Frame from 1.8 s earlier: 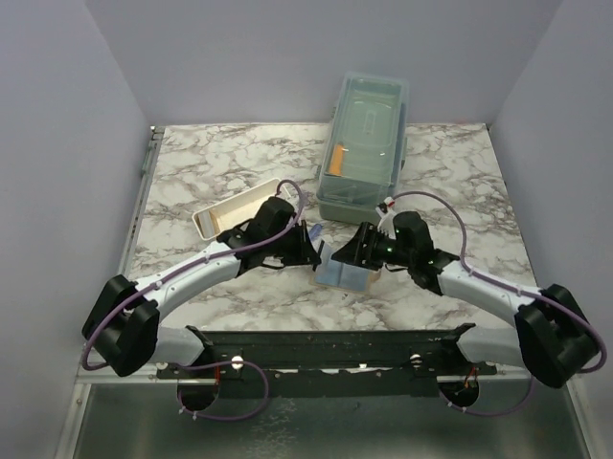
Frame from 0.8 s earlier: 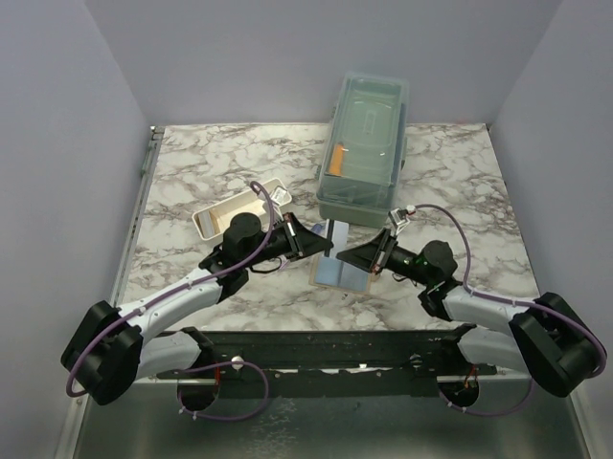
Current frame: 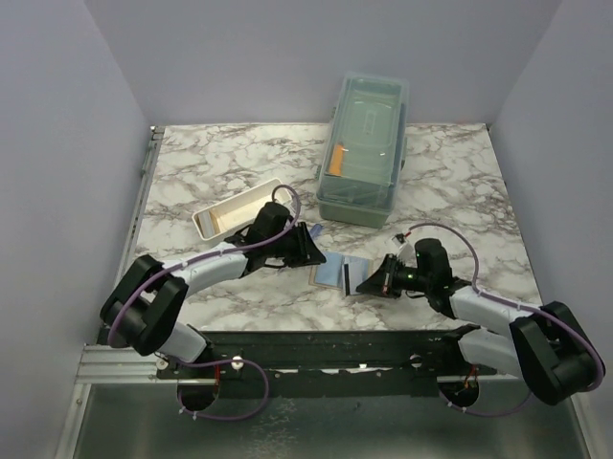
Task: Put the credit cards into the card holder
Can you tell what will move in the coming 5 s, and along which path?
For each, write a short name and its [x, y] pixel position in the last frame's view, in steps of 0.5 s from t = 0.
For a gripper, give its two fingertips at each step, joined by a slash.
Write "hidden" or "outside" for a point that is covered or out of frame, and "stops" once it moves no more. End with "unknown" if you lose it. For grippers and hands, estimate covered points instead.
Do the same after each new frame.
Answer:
tan card holder with blue sleeves: [340, 273] [341, 271] [342, 270] [341, 268] [339, 267] [338, 267] [338, 267] [338, 267] [340, 266] [336, 266] [329, 266]
pale credit card with black stripe: [353, 279] [351, 289] [347, 279] [343, 269] [339, 265] [338, 265] [330, 265] [328, 265] [329, 265] [334, 266] [337, 267]
robot's left gripper: [321, 261]/[325, 259] [319, 271]/[320, 271] [315, 272]/[315, 272] [315, 272]/[315, 272] [312, 272]/[313, 272] [305, 270]/[306, 270] [307, 270]/[309, 270] [302, 269]/[319, 263] [311, 265]/[333, 255] [330, 257]/[347, 250] [341, 263]/[358, 256]
robot's right gripper: [358, 288]/[358, 288] [356, 298]/[356, 298] [352, 291]/[352, 291] [348, 275]/[348, 275] [342, 270]/[347, 273] [343, 267]/[350, 269] [330, 265]/[341, 267] [357, 265]/[374, 268] [363, 266]/[379, 269] [354, 268]/[360, 270] [360, 267]/[371, 271]

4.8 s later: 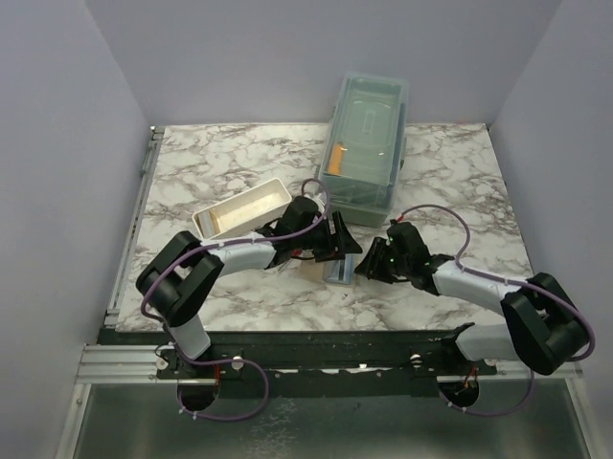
tan card holder with blue sleeves: [329, 266] [327, 266] [327, 266] [331, 266] [343, 266] stops
robot's left gripper: [345, 255]/[361, 249] [321, 246]/[344, 240] [290, 271]/[315, 261] [309, 266]/[325, 259] [335, 269]/[351, 265] [342, 267]/[349, 266] [341, 267]/[342, 267] stops
robot's right gripper: [356, 270]/[366, 273] [358, 267]/[371, 271] [355, 267]/[368, 270] [354, 267]/[367, 270] [360, 265]/[372, 269] [365, 261]/[375, 264] [360, 252]/[369, 254] [360, 256]/[369, 257] [362, 259]/[365, 259] stops

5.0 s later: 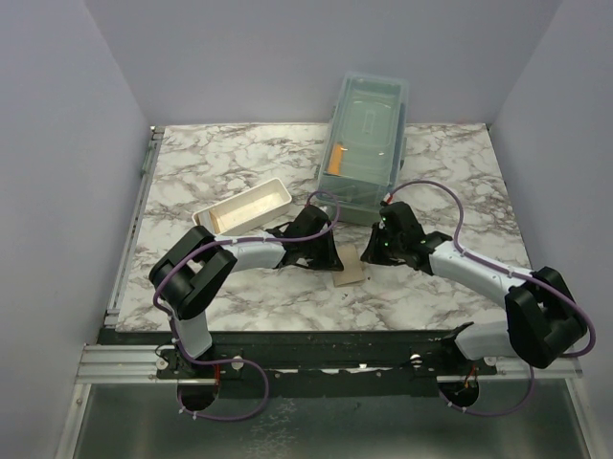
robot's left gripper: [341, 267]/[341, 267] [341, 268]/[341, 267] [341, 268]/[342, 268] [342, 268]/[342, 268] [342, 268]/[342, 268] [341, 268]/[341, 268] [340, 269]/[340, 269] [339, 269]/[339, 269] [350, 259]/[350, 259] [352, 257]/[352, 257] [346, 261]/[346, 261]
robot's right gripper: [362, 258]/[362, 258] [355, 262]/[355, 262] [351, 262]/[351, 262] [349, 262]/[349, 262] [346, 261]/[346, 261] [347, 264]/[347, 264] [353, 264]/[353, 264] [351, 260]/[351, 260] stops

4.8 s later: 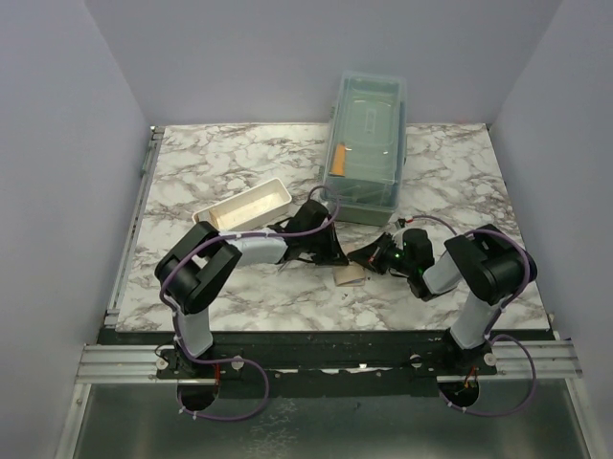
robot's left gripper: [348, 262]/[348, 262] [350, 257]/[350, 257] [350, 260]/[350, 260] [351, 261]/[351, 261] [348, 263]/[348, 263] [347, 265]/[347, 265] [348, 265]/[348, 265] [346, 262]/[350, 262] [318, 263]/[324, 262] [323, 265]/[329, 263] [328, 266]/[333, 264]
robot's right gripper: [350, 258]/[350, 258] [349, 258]/[349, 258] [349, 258]/[349, 258] [349, 258]/[349, 258] [350, 258]/[350, 258] [354, 259]/[354, 259] [359, 260]/[360, 261] [364, 259]/[374, 261] [346, 265]/[361, 265] [354, 257]/[357, 257] [361, 251]/[361, 251]

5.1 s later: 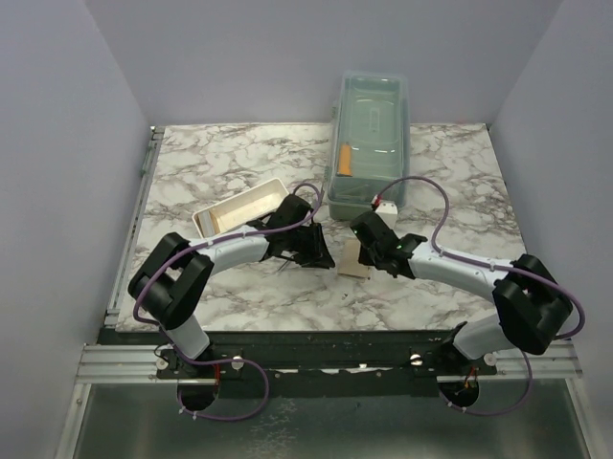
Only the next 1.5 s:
tan card holder with blue sleeves: [355, 259] [344, 262] stops
robot's left gripper: [330, 266]/[334, 265] [330, 257]/[338, 255] [319, 210]/[340, 210] [261, 129]/[295, 140]
robot's right gripper: [365, 253]/[365, 253] [347, 264]/[354, 264] [357, 221]/[378, 221] [424, 164]/[459, 154]

